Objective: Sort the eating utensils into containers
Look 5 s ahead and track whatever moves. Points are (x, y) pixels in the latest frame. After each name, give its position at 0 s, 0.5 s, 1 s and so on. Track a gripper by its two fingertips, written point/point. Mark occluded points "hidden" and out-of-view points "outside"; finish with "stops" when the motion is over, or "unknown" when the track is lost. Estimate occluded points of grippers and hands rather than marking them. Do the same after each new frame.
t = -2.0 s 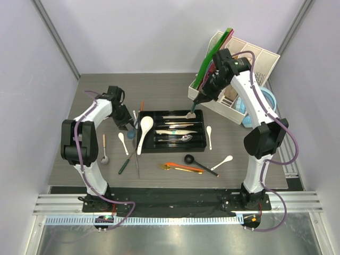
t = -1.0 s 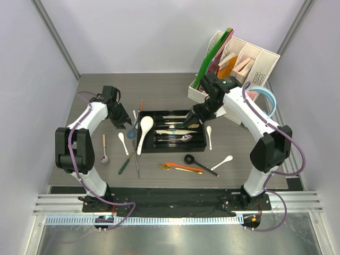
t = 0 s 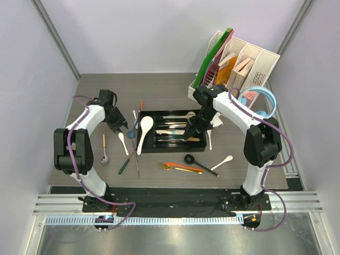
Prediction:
green-handled gold knife: (186, 138) (187, 144) (182, 144) (177, 144) stops
robot's right gripper: (185, 138)/(185, 139) (187, 144)/(187, 145) (184, 144)/(184, 144) (180, 142)/(182, 144) (178, 135)/(182, 140) (193, 135)/(202, 138) (211, 150)/(224, 146) (199, 156)/(211, 149) (197, 163)/(209, 156) (195, 165)/(206, 157) (199, 162)/(199, 162)

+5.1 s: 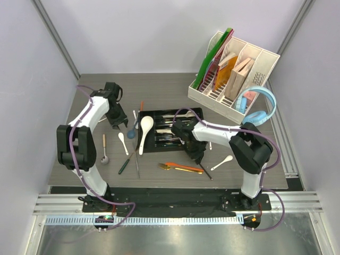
black round spoon: (201, 166) (196, 156) (176, 125) (180, 106) (167, 98) (161, 98) (168, 104) (170, 107) (173, 111) (171, 113) (171, 114)
robot's right gripper: (199, 162)/(199, 162) (196, 156)/(196, 156) (170, 118)/(170, 118) (180, 109)/(180, 109) (161, 98)/(162, 98) (162, 97)/(162, 97) (171, 104)/(171, 104) (175, 109)/(175, 109) (178, 113)/(178, 113) (177, 111)/(177, 114) (176, 107)/(179, 113)

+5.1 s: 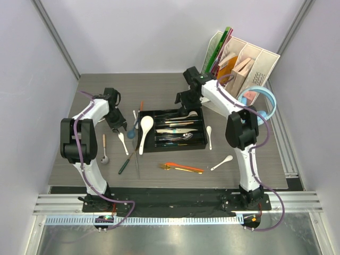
small white spoon: (209, 138) (209, 138) (209, 138) (209, 138) (209, 138) (210, 138) (213, 140) (219, 146) (210, 136) (198, 135) (186, 134)
robot's right gripper: (176, 104)/(179, 111) (191, 102)/(197, 109) (222, 135)/(229, 139) (218, 137)/(224, 139) (214, 138)/(221, 139) (209, 135)/(216, 135) (211, 144)/(216, 144) (220, 151)/(220, 151) (202, 113)/(202, 113) (185, 108)/(185, 108) (171, 127)/(171, 127)

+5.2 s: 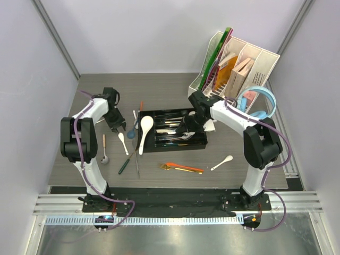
robot's right gripper: (177, 133)/(177, 133) (180, 129)/(180, 129) (179, 132)/(179, 132) (178, 132)/(178, 134) (196, 119)/(198, 125) (223, 150)/(228, 156) (223, 156)/(229, 162) (222, 155)/(227, 160) (223, 164)/(229, 168) (223, 156)/(228, 160) (222, 161)/(226, 163)

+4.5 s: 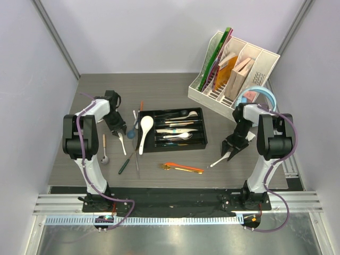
small white spoon: (221, 159) (224, 164) (225, 162) (226, 159) (222, 150) (220, 145) (221, 146) stops
robot's right gripper: (223, 156)/(228, 160) (223, 162)/(225, 163) (227, 164)/(227, 164) (228, 157)/(228, 157) (224, 149)/(224, 149) (217, 136)/(217, 136) (210, 128)/(212, 130) (220, 142)/(226, 145) (221, 148)/(226, 150) (219, 148)/(224, 149) (221, 148)/(221, 148)

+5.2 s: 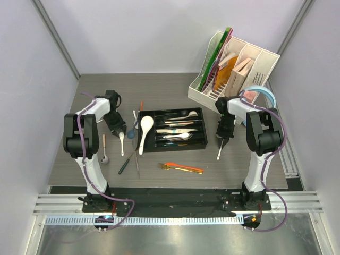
small white spoon: (221, 148) (216, 136) (194, 120) (183, 118) (181, 129) (179, 134) (177, 134) (176, 135) (177, 136) (174, 138) (173, 137)
robot's right gripper: (222, 148)/(222, 148) (217, 135)/(217, 135) (193, 122)/(193, 122) (182, 119)/(182, 119) (184, 133)/(184, 133) (181, 135)/(181, 135) (179, 133)/(179, 133) (178, 135)/(178, 135) (180, 136)/(180, 136) (177, 134)/(178, 137) (173, 122)/(175, 127)

